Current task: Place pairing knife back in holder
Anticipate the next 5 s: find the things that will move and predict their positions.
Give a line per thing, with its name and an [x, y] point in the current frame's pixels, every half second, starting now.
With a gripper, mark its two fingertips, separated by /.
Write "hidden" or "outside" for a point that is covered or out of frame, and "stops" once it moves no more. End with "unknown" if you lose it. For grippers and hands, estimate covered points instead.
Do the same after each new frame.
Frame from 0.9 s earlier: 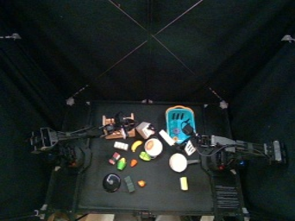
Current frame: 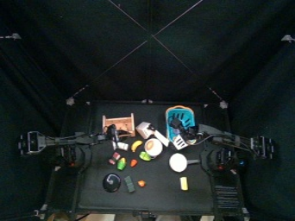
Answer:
white-bladed paring knife: [165, 141] [160, 141] [156, 140] [154, 138] [153, 136] [153, 135] [153, 135] [152, 135] [152, 134] [151, 133] [150, 132]
left gripper: [131, 135]/[130, 132] [125, 138]/[125, 135] [121, 139]/[121, 137] stops
right gripper: [169, 146]/[171, 143] [164, 146]/[166, 143] [159, 144]/[161, 142] [157, 141]/[159, 140] [156, 139]/[158, 137] [156, 138]/[158, 136] [155, 138]/[158, 136] [155, 138]/[157, 136] stops

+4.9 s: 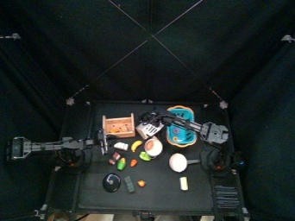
white-bladed paring knife: [150, 132] [150, 131] [150, 131] [149, 130] [149, 128] [148, 125] stops
wooden knife holder: [145, 131] [145, 130] [145, 130] [145, 130] [144, 127] [144, 124] stops
right gripper: [154, 136]/[156, 134] [154, 136]/[156, 134] [154, 135]/[156, 133] [154, 134]/[156, 132] [153, 132]/[155, 130] [152, 130]/[154, 128] [152, 128]/[154, 126] [149, 130]/[156, 125] [147, 130]/[157, 123] [148, 130]/[158, 122] [151, 140]/[162, 131]

